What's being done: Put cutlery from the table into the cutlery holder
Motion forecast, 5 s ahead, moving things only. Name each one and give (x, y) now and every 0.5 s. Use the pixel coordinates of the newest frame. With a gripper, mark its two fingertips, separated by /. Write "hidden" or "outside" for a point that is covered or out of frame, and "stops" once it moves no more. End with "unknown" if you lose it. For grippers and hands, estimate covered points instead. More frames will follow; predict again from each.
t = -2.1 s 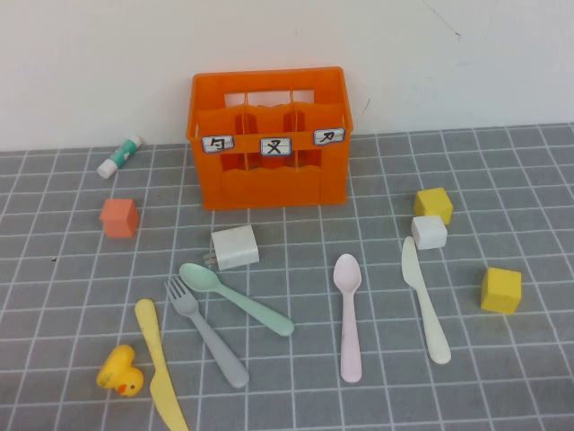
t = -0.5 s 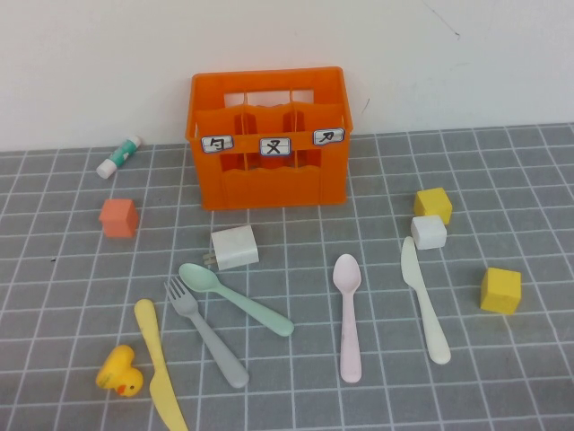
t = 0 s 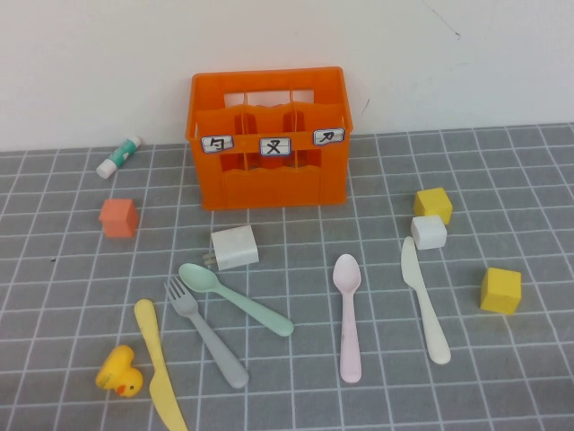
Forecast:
robot's left gripper: outside outside outside outside outside (81, 323)/(81, 323) (143, 294)/(143, 294) (136, 318)/(152, 313) (133, 327)/(171, 314) (145, 331)/(158, 327) (142, 290)/(142, 289)

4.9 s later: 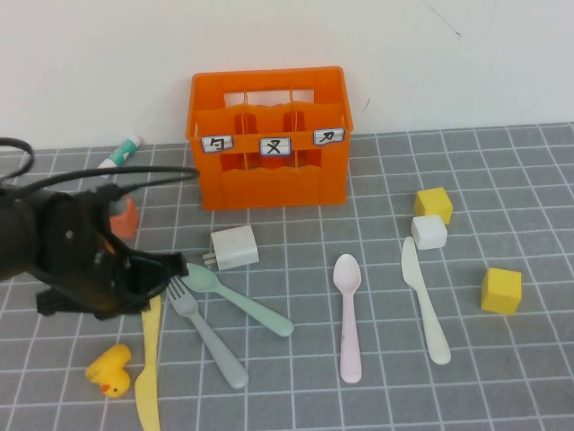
yellow plastic knife: (149, 366) (149, 366) (149, 366) (156, 369) (151, 369) (162, 260) (172, 150) (190, 62) (237, 57) (283, 52) (310, 73)
robot's left gripper: (147, 307)/(149, 306) (133, 294)/(140, 292) (152, 329)/(179, 322) (148, 329)/(175, 323) (154, 324)/(166, 322) (135, 220)/(148, 218) outside outside outside outside (323, 16)/(332, 20)

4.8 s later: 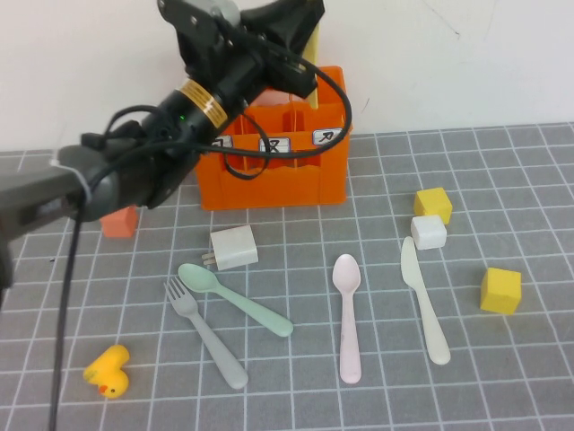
yellow plastic knife: (311, 48) (309, 111) (308, 148) stops
robot's left gripper: (316, 2)/(325, 6) (330, 30)/(333, 31) outside outside (94, 77)/(95, 77) (173, 296)/(173, 296) (199, 301)/(199, 301) (189, 311)/(189, 311) (195, 302)/(195, 305) (206, 306)/(189, 345) (202, 316)/(191, 337)

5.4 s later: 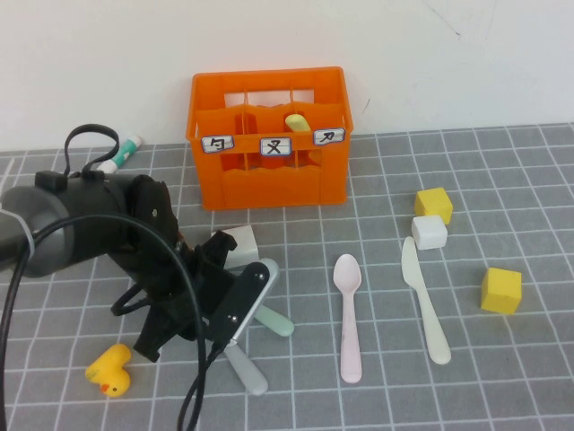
grey plastic fork: (225, 341) (230, 348) hidden hidden (271, 48) (277, 65) (280, 96) (260, 136) stops
robot's left gripper: (225, 317)/(213, 337) (218, 335)/(216, 339) (258, 264)/(258, 268) (236, 21)/(241, 21) (267, 60)/(271, 60) (283, 87)/(286, 88) (286, 104)/(289, 106) (284, 92)/(303, 109) outside (287, 122)/(287, 122) (264, 278)/(264, 279)

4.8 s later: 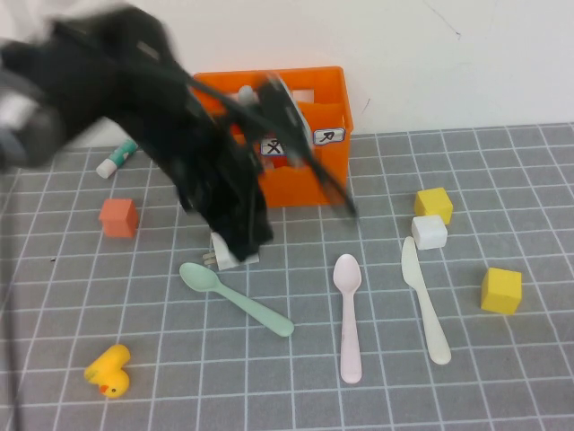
green plastic spoon: (235, 298) (235, 298) (235, 299) (233, 302) (231, 305) (198, 190) (165, 75) (197, 56) (225, 65) (238, 90) (232, 121)
robot's left gripper: (270, 235)/(270, 235) (264, 277)/(264, 278) (223, 291)/(218, 313) (246, 279)/(236, 304) (236, 305)/(232, 314) (249, 221)/(248, 232) outside (204, 37)/(213, 38) (235, 66)/(243, 69) (238, 59)/(262, 74) outside

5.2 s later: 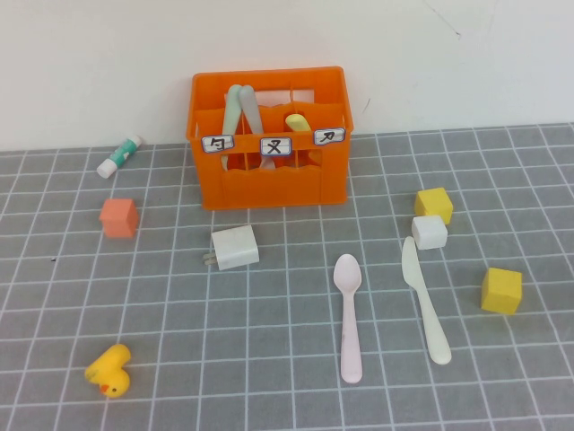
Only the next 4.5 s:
pink plastic spoon: (349, 317) (349, 317) (349, 317) (349, 317) (346, 318) (328, 322) (310, 318) (281, 302) (277, 142) (306, 38)
robot's left gripper: outside outside (121, 265)/(121, 266) (117, 268)/(117, 268) (120, 273)/(120, 273) (127, 276)/(127, 277) (125, 258)/(125, 258) (118, 245)/(119, 245) (72, 252)/(73, 253) (17, 281)/(17, 281)
robot's right gripper: outside (490, 252)/(490, 252) (440, 297)/(440, 297) (360, 295)/(342, 276) (356, 310)/(333, 295) (335, 320)/(328, 316) (327, 325)/(322, 320) (295, 304)/(294, 299) (269, 143)/(271, 139) (301, 9)/(305, 5)

